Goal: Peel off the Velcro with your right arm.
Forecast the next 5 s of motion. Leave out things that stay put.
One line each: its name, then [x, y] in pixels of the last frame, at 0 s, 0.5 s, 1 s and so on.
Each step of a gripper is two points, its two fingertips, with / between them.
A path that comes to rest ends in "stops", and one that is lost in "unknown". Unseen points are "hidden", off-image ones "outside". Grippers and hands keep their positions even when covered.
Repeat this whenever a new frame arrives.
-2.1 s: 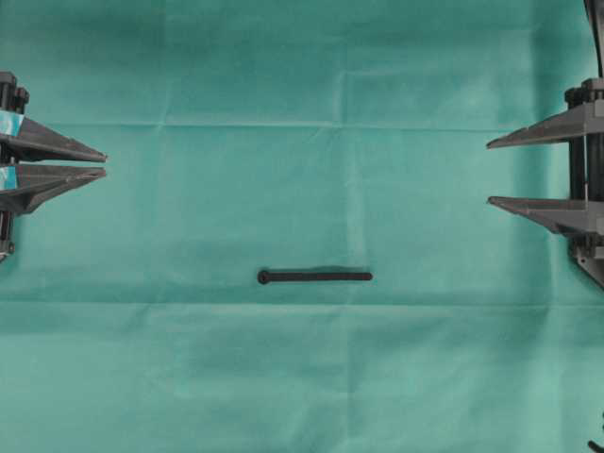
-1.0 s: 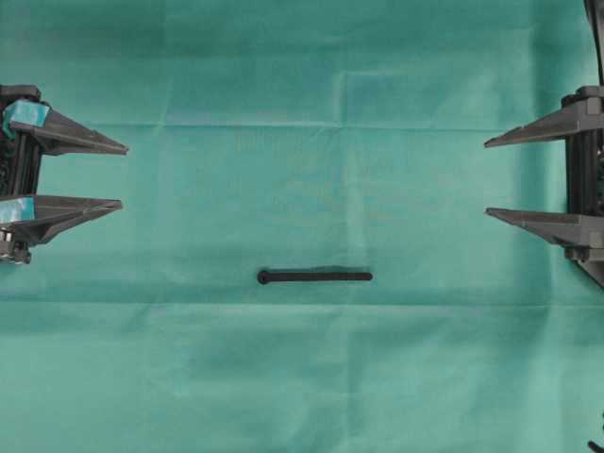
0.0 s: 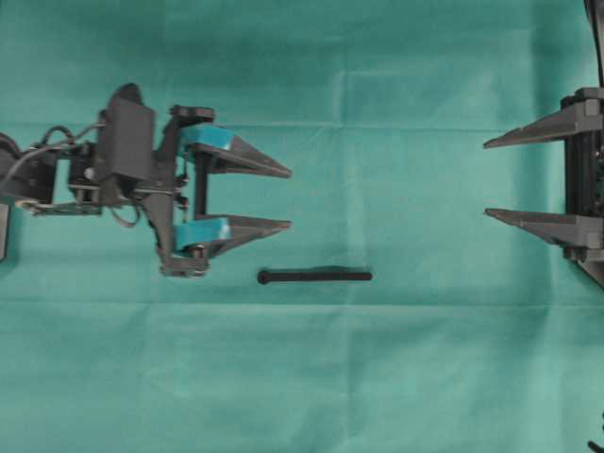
robot's left gripper: [297, 175]/[294, 234] [333, 197]/[330, 255] [327, 231]/[323, 284] [328, 243]/[324, 293] [326, 263]/[322, 309] [325, 271]/[321, 315] [323, 268]/[319, 310] [320, 283]/[319, 289] [322, 282]/[321, 288] [329, 288]/[328, 295] [308, 279]/[307, 287]

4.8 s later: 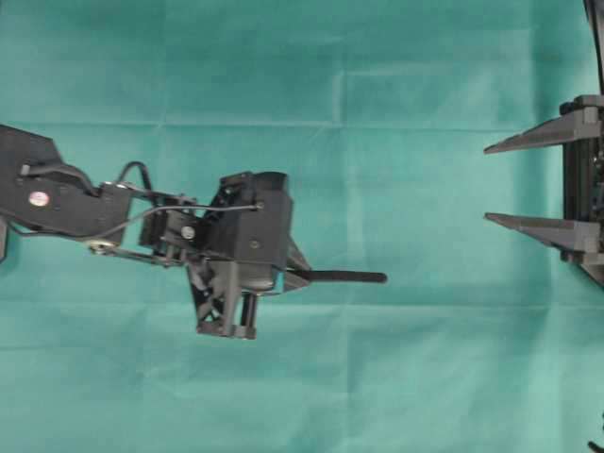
black Velcro strap: [316, 276] [298, 266] [286, 229] [278, 213] stops
robot's left gripper: [318, 283]/[317, 291] [299, 273]/[297, 281] [287, 229]/[287, 236] [274, 218]/[275, 225] stops
robot's right gripper: [499, 217]/[496, 154] [493, 221]/[490, 158] [463, 233]/[459, 168] [414, 232]/[412, 171] [379, 230]/[377, 173] [361, 223]/[359, 167] [353, 213]/[351, 181] [350, 201]/[349, 174] [345, 189]/[345, 179] [346, 186]/[346, 177] [347, 181]/[348, 172]

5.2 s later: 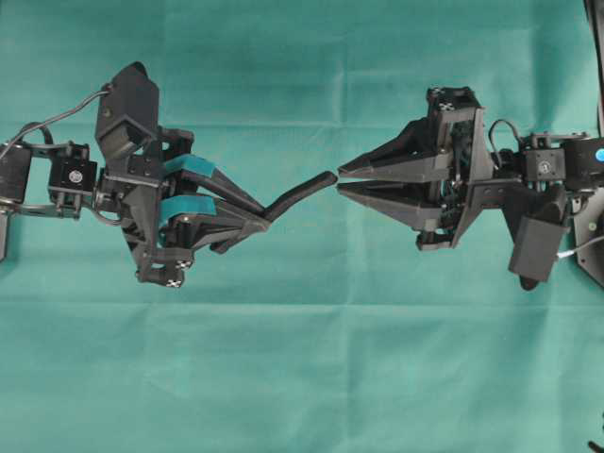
robot's right gripper: [349, 183]/[349, 174] [350, 183]/[350, 174] [347, 184]/[347, 175] [341, 181]/[342, 176] [342, 179]/[342, 179] [334, 189]/[334, 189] [332, 199]/[332, 199] [327, 214]/[327, 214] [319, 227]/[319, 226] [307, 230]/[307, 229] [291, 235]/[291, 235]

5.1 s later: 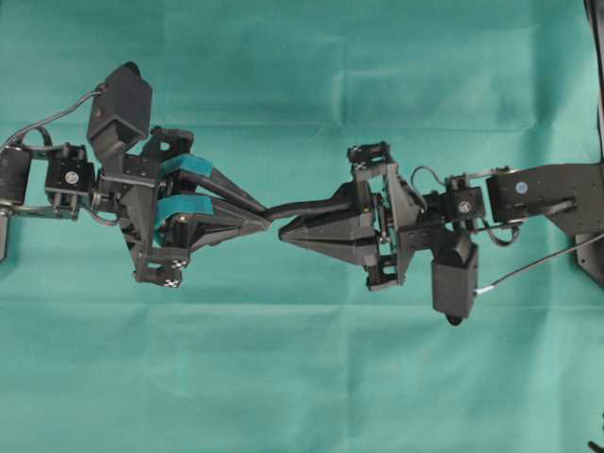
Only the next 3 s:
robot's right gripper: [289, 235]/[289, 235] [286, 244]/[286, 244] [284, 251]/[284, 251] [285, 254]/[285, 254] [288, 258]/[288, 258] [288, 257]/[288, 257] [292, 268]/[286, 253]

